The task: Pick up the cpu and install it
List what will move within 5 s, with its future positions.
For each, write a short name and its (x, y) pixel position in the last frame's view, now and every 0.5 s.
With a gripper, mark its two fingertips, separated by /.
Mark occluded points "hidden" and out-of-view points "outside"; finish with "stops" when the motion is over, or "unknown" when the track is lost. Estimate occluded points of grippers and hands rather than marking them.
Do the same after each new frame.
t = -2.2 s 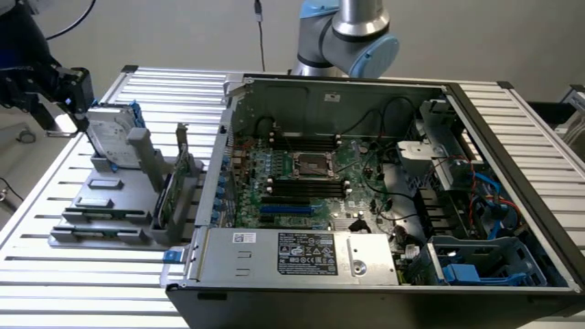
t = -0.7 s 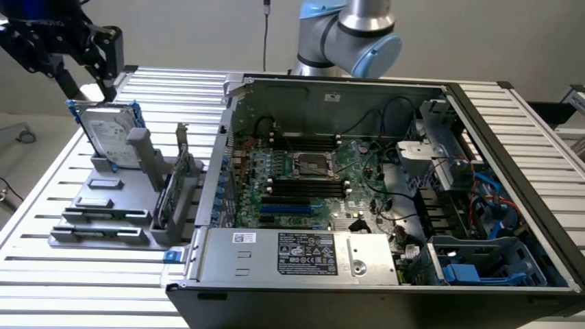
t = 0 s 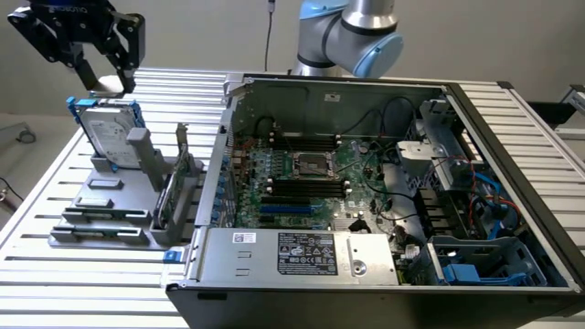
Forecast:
square silver CPU: (108, 87) (123, 81) (138, 77) (154, 76) (171, 75) (189, 75) (207, 75) (224, 75) (241, 76) (258, 76) (276, 77)
gripper: (131, 91)/(98, 90) (145, 86)/(112, 84) (160, 82)/(127, 80) (177, 80)/(143, 78) (193, 80)/(160, 78) (210, 80)/(176, 78) (227, 80)/(193, 78) (244, 81)/(210, 78) (260, 81)/(227, 79) (277, 81)/(244, 79) (294, 82)/(261, 80)

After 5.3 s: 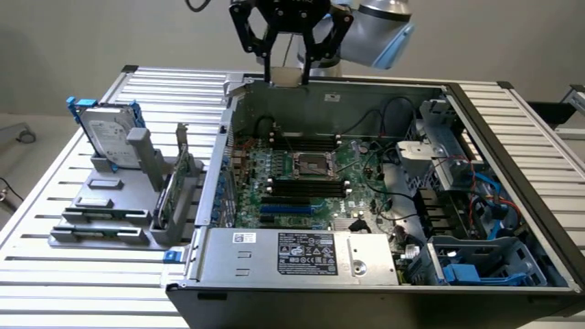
square silver CPU: (286, 78) (302, 80) (316, 82) (329, 84) (333, 87) (332, 91) (331, 94) (330, 98) (328, 100) stops
gripper: (303, 83)/(271, 81) (318, 84)/(287, 82) (332, 86)/(302, 84) (345, 88)/(316, 86) (347, 92)/(319, 90) (346, 96)/(319, 94) (345, 99)/(318, 97) (343, 102)/(317, 100) (340, 104)/(313, 102) stops

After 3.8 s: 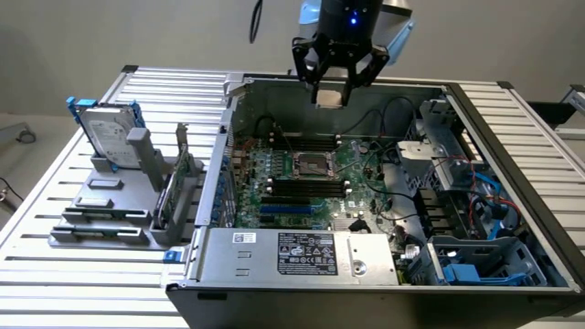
square silver CPU: (329, 100) (328, 100) (326, 101) (325, 102) (324, 102) (324, 103) (322, 105) (318, 108) (316, 112) (316, 116) (316, 120)
gripper: (341, 103)/(315, 102) (338, 105)/(312, 104) (337, 106)/(312, 105) (337, 106)/(312, 105) (337, 106)/(312, 105) (337, 106)/(312, 105) (335, 108)/(309, 107) (330, 112)/(304, 111) (329, 116)/(304, 115) (329, 121)/(304, 118) (329, 125)/(305, 121)

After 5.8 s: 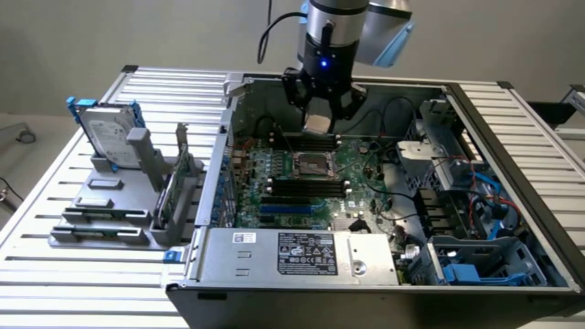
square silver CPU: (317, 125) (317, 127) (317, 129) (318, 130) (318, 131) (318, 133) (318, 135) (319, 136) stops
gripper: (329, 130)/(306, 124) (329, 132)/(307, 125) (330, 134)/(308, 126) (330, 136)/(309, 126) (330, 138)/(310, 127) (329, 140)/(311, 128) (329, 142)/(312, 129) (329, 144)/(313, 130) (328, 146)/(315, 131) stops

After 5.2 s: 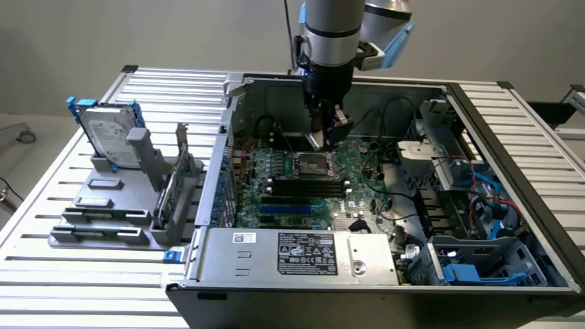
square silver CPU: (319, 140) (319, 140) (319, 140) (319, 141) (319, 141) (319, 142) (319, 143) (316, 144) (315, 148) stops
gripper: (327, 149)/(317, 133) (326, 150)/(317, 134) (325, 150)/(317, 134) (323, 150)/(317, 134) (322, 151)/(317, 134) (321, 152)/(317, 135) (320, 153)/(318, 136) (316, 155)/(315, 138) (314, 158)/(314, 141) stops

